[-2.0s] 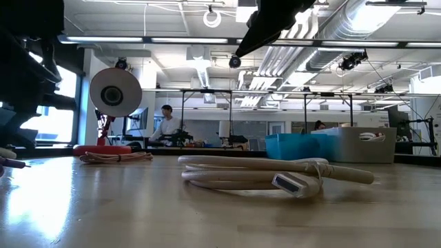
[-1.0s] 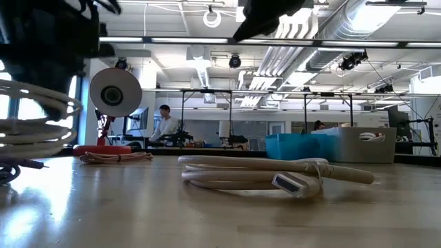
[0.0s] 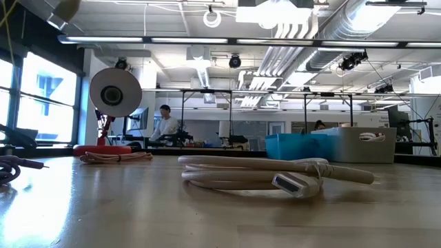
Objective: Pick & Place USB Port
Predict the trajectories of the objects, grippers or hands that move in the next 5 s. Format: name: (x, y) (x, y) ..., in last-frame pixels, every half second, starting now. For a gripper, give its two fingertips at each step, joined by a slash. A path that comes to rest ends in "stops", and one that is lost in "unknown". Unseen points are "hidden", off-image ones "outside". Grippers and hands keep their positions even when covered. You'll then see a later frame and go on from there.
coiled white USB cable: (68, 3) (63, 1) (59, 2) (55, 2) (55, 2) (55, 2) (91, 3) (115, 4) (136, 6) (171, 15) (241, 15)

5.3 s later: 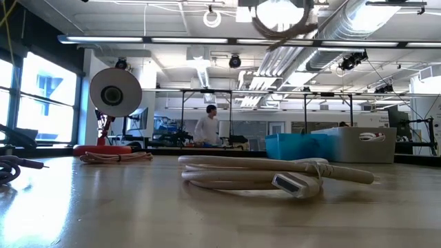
coiled white USB cable: (283, 15) (339, 56) (349, 105) (349, 116) (348, 127) (351, 136) stops
robot's left gripper: outside outside outside outside outside outside (95, 49)/(91, 52) (112, 73)/(109, 76) (115, 76)/(112, 79) (108, 82)/(105, 85) (132, 85)/(129, 87)
robot's right gripper: outside (348, 45)/(350, 44) (355, 93)/(356, 92) (356, 121)/(358, 120) (341, 113)/(349, 111) (344, 95)/(353, 93) (328, 83)/(335, 84) (309, 62)/(313, 66) (306, 50)/(310, 55) (307, 46)/(311, 50) (308, 43)/(311, 47)

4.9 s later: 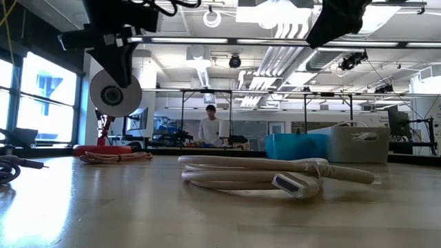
robot's left gripper: (128, 85)/(125, 87) (156, 81)/(154, 83) (168, 76)/(166, 78) (177, 72)/(174, 74) (164, 75)/(156, 76) (164, 76)/(156, 78) (168, 70)/(159, 71) (180, 67)/(175, 68) (182, 70)/(165, 70) (188, 69)/(158, 69) (191, 67)/(170, 70)
robot's right gripper: (308, 43)/(311, 47) (308, 40)/(311, 46) (308, 40)/(311, 47) (308, 40)/(311, 47) (309, 41)/(312, 47) (310, 42)/(312, 48) (310, 42)/(312, 48) (310, 43)/(313, 48) (306, 58)/(309, 61) (308, 56)/(309, 60) (309, 53)/(310, 57)

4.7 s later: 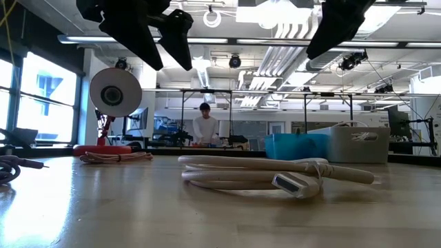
coiled pink cable: (116, 158) (116, 158) (116, 158) (116, 158) (116, 158) (116, 158) (116, 158) (116, 158) (117, 158) (121, 157) (132, 153)
robot's left gripper: (188, 69)/(158, 69) (191, 66)/(174, 72) (197, 64)/(178, 66) (172, 76)/(150, 85) (149, 81)/(130, 93) (135, 104)/(133, 104) (129, 120)/(139, 120) (121, 147)/(132, 146) (125, 160)/(136, 159) (127, 161)/(133, 163) (134, 166)/(135, 166)

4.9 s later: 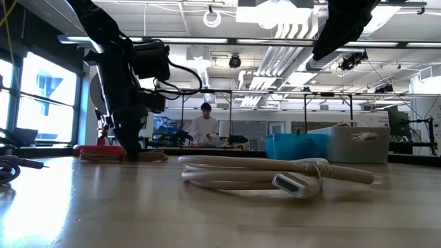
coiled pink cable: (124, 156) (164, 142) (214, 59) (212, 24) (213, 22) (220, 19) (222, 22) (251, 43) (291, 63) (302, 61) (293, 98)
robot's left gripper: (131, 166)/(131, 166) (175, 144)/(175, 143) (232, 33)/(232, 31) outside outside outside outside (240, 11)/(237, 7) (231, 28)/(227, 25) (218, 58)/(211, 58) (215, 65)/(207, 64)
robot's right gripper: (315, 55)/(315, 59) (321, 40)/(318, 47) outside outside outside outside outside outside (284, 44)/(284, 44) (291, 43)/(291, 43) (277, 78)/(277, 78)

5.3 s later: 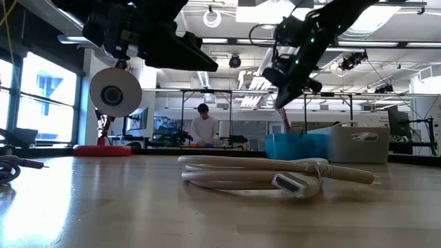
coiled pink cable: (287, 126) (274, 132) hidden hidden hidden hidden hidden hidden hidden hidden hidden
coiled white HDMI cable: (269, 175) (269, 175) (269, 175) (269, 175) (269, 175) (269, 175) (268, 175) (268, 175) (226, 170) (203, 132) (207, 32)
robot's left gripper: (214, 67)/(206, 66) (207, 78)/(198, 77) (205, 84)/(196, 84) (205, 82)/(196, 82) (210, 92)/(198, 92) (209, 122)/(198, 114) (213, 153)/(212, 147) (213, 188)/(213, 190) (213, 190)/(212, 191) (226, 118)/(225, 119) outside
robot's right gripper: (277, 106)/(277, 106) (269, 111)/(274, 112) (259, 95)/(264, 99) (259, 94)/(263, 98) (258, 88)/(260, 93) (294, 98)/(295, 99) (313, 84)/(312, 85) (319, 76)/(317, 77) (321, 69)/(319, 70) outside/(332, 6) outside

